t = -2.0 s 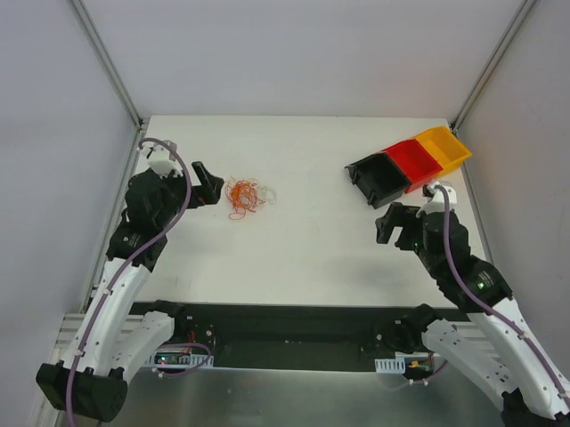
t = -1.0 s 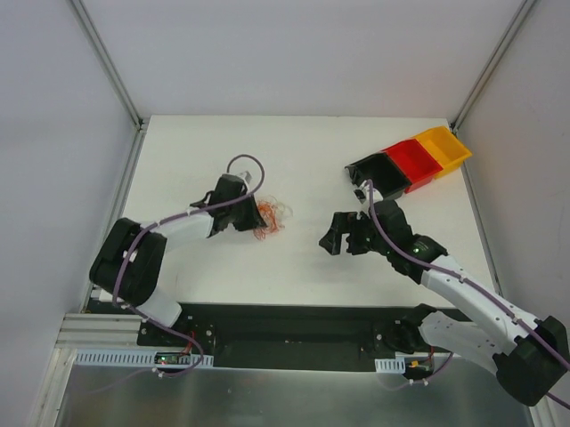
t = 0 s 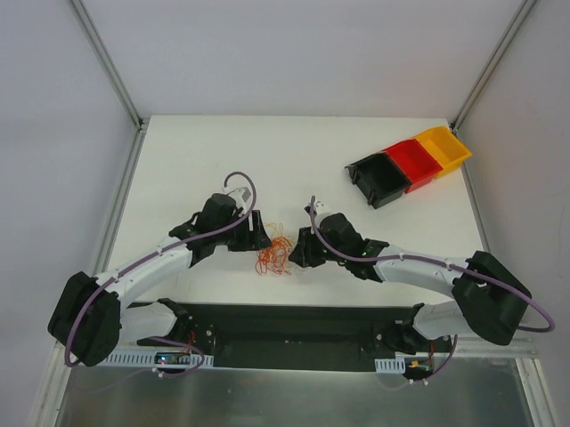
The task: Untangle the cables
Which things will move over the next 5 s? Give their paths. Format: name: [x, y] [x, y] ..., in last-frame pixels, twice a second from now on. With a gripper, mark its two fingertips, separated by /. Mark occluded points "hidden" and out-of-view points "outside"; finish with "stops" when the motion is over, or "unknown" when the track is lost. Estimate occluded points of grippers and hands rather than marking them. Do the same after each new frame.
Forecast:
orange cable: [274, 255] [274, 255] [273, 255] [276, 252] [338, 206] [374, 225] [361, 174] [371, 161] [382, 148] [383, 153] [380, 163]
orange cable: [272, 256] [271, 256] [271, 256] [271, 256] [265, 244] [259, 239] stops
orange cable: [273, 254] [273, 255] [273, 255] [273, 255] [267, 244] [262, 239] stops
orange cable: [277, 254] [276, 254] [276, 254] [276, 254] [273, 242] [269, 238] stops
yellow cable: [277, 240] [275, 240] [274, 239] [277, 242] [276, 232] [272, 228] stops
robot's left gripper: [254, 244]/[271, 244] [252, 246]/[265, 247] [247, 247]/[267, 248] [263, 256]/[283, 255] [252, 241]/[270, 234] [237, 237]/[259, 230] [246, 185]/[269, 188] [245, 191]/[265, 194] [239, 191]/[259, 192] stops
robot's right gripper: [289, 258]/[294, 256] [271, 261]/[280, 257] [267, 257]/[267, 257] [270, 251]/[270, 251] [373, 172]/[373, 172] [370, 174]/[370, 174] [383, 143]/[383, 143] [406, 99]/[406, 99] [404, 85]/[404, 85] [412, 65]/[412, 65] [390, 131]/[390, 131]

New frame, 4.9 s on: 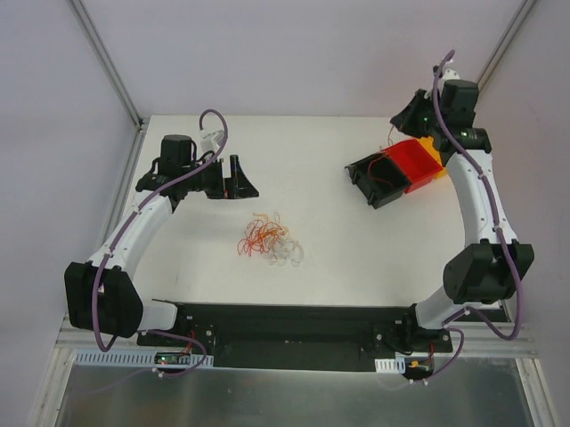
orange cable: [381, 162] [380, 176] [386, 181] [385, 180] stops
orange cable: [258, 238] [258, 238] [258, 238] [258, 238] [258, 238] [258, 238] [258, 238] [258, 238] [259, 237] [259, 234] [266, 225]
orange cable: [260, 238] [260, 238] [260, 238] [260, 238] [260, 238] [260, 238] [260, 238] [260, 238] [260, 239] [261, 239] [272, 238]
yellow cable: [271, 228] [271, 228] [271, 228] [271, 228] [271, 228] [271, 228] [271, 228] [271, 228] [271, 229] [273, 230] [283, 230]
robot's left gripper: [238, 192]/[258, 192] [239, 192]/[259, 192] [240, 192]/[259, 193] [240, 194]/[259, 194] [241, 195]/[259, 195] [241, 196]/[259, 196] [244, 201]/[261, 200] [239, 226]/[263, 226] [253, 226]/[255, 226] [249, 203]/[250, 203] [249, 188]/[250, 189]
robot's right gripper: [393, 121]/[393, 121] [380, 167]/[380, 167] [375, 180]/[375, 180] [385, 171]/[385, 171] [379, 176]/[379, 176] [373, 178]/[376, 179] [366, 174]/[387, 176] [282, 236]/[297, 234] [266, 240]/[279, 239] [270, 245]/[271, 245] [280, 242]/[297, 236]

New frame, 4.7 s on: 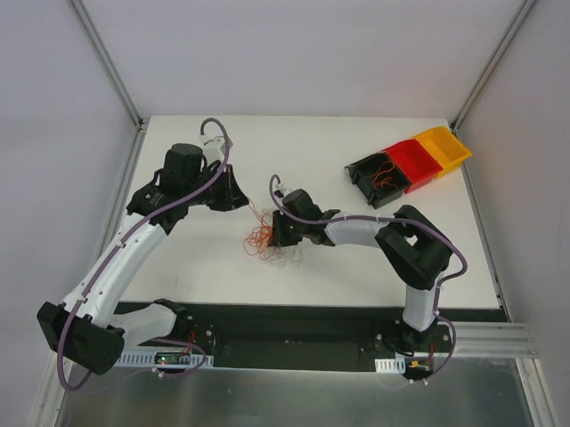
orange cable: [260, 232] [267, 224] [265, 219] [261, 188] [268, 134] [265, 136] [264, 147] [259, 177] [279, 223] [272, 225] [270, 225]
orange cable: [262, 239] [272, 237] [269, 235] [268, 226] [276, 207] [267, 202] [275, 204] [269, 221] [280, 236] stops
orange cable: [270, 240] [277, 239] [277, 238] [277, 240] [278, 242] [282, 238] stops
yellow cable: [273, 230] [285, 231] [287, 233] [287, 235] [290, 236] [294, 232] stops
robot's left gripper: [247, 199]/[248, 200] [249, 186]/[250, 187] [253, 178]/[254, 178] [254, 140]/[255, 140] [229, 73]/[230, 74] [238, 75]/[239, 75] [242, 77]/[243, 78] [237, 68]/[238, 69] [224, 97]/[230, 99] [226, 206]/[244, 208] [232, 221]/[255, 215]
robot's right gripper: [270, 244]/[272, 244] [281, 232]/[298, 222] [259, 206]/[274, 201] [248, 221]/[259, 218] [268, 229]/[282, 227] [277, 194]/[294, 179] [236, 164]/[253, 151] [254, 217]/[270, 207] [265, 236]/[281, 226] [289, 258]/[305, 253] [297, 239]/[308, 237]

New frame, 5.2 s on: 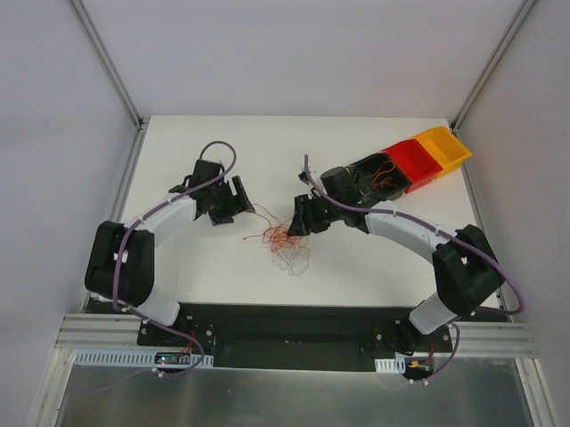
orange cable: [270, 225] [268, 219] [265, 207] [240, 171] [245, 160] [245, 157] [233, 174] [251, 207] [276, 216] [291, 232] [296, 258]
orange cable: [283, 236] [283, 236] [281, 237] [295, 212] [333, 216] [346, 212] [348, 252] stops
robot's left gripper: [233, 219]/[253, 210] [252, 206]/[253, 205] [244, 178]/[245, 178] [176, 135]/[178, 135] [116, 143]/[118, 143] [81, 151]/[83, 150] [85, 154]/[87, 153] [236, 186]/[237, 185] [273, 199]/[274, 199] [289, 205]/[290, 205] [291, 212]/[292, 212]
robot's right gripper: [288, 234]/[297, 232] [280, 228]/[292, 222] [283, 231]/[283, 230] [319, 194]/[319, 194] [375, 173]/[375, 173] [410, 159]/[410, 159] [368, 168]/[368, 168] [320, 224]/[320, 224] [305, 222]/[305, 222] [305, 206]/[306, 206] [299, 217]/[306, 208]

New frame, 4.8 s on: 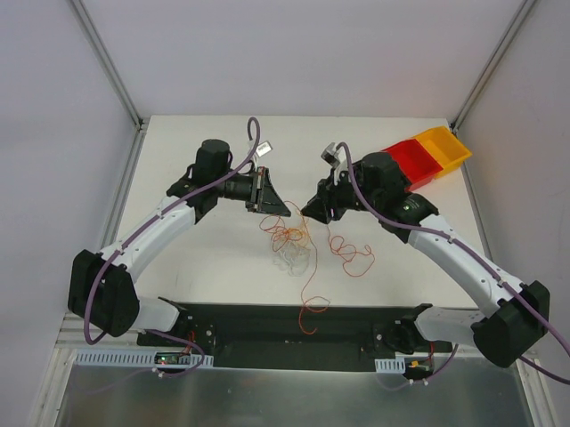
orange cable: [298, 258] [292, 259] [291, 254] [287, 242] [309, 206] [349, 171] [377, 151] [380, 161] [385, 175] [385, 183] [386, 182]
robot's left gripper: [291, 212]/[292, 211] [291, 212]/[292, 212] [292, 207]/[293, 207] [281, 185]/[282, 185] [299, 205]/[300, 205] [268, 191]/[282, 188] [268, 194]/[279, 196] [271, 187]/[280, 191] [266, 193]/[277, 197] stops
robot's right gripper: [301, 212]/[307, 205] [310, 227]/[320, 214] [292, 241]/[298, 226] [293, 240]/[294, 236] [313, 174]/[313, 174] [361, 125]/[361, 125] [386, 94]/[386, 94] [390, 121]/[390, 121] [388, 155]/[388, 155] [380, 172]/[380, 172] [374, 168]/[392, 173]

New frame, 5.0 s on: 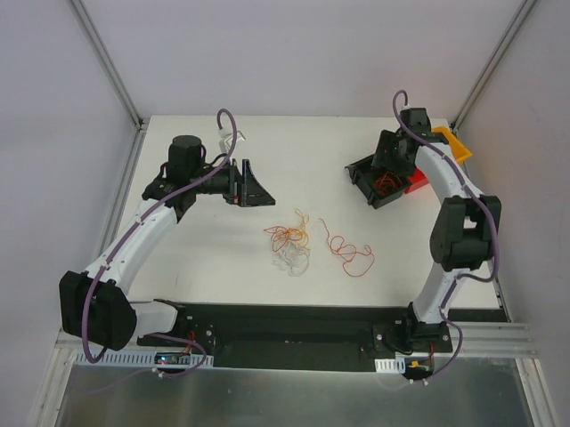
orange cable: [349, 252] [349, 252] [346, 244] [344, 217] [352, 182] [361, 179] [369, 178] [379, 180] [382, 181] [380, 179] [379, 178]
robot's left gripper: [263, 195]/[275, 199] [264, 198]/[275, 200] [303, 238]/[316, 245] [299, 203]/[313, 221] [294, 189]/[310, 208] [266, 176]/[283, 195] [263, 183]/[280, 201] [263, 183]/[281, 200] [263, 182]/[281, 198] [259, 184]/[279, 197] [266, 203]/[277, 205]
robot's right gripper: [375, 167]/[396, 174] [372, 229]/[390, 237] [362, 259]/[362, 259] [356, 194]/[356, 194] [365, 158]/[365, 158] [389, 134]/[389, 134] [402, 140]/[402, 140] [388, 174]/[388, 174] [382, 178]/[387, 178] [373, 161]/[397, 161] [308, 248]/[320, 248]

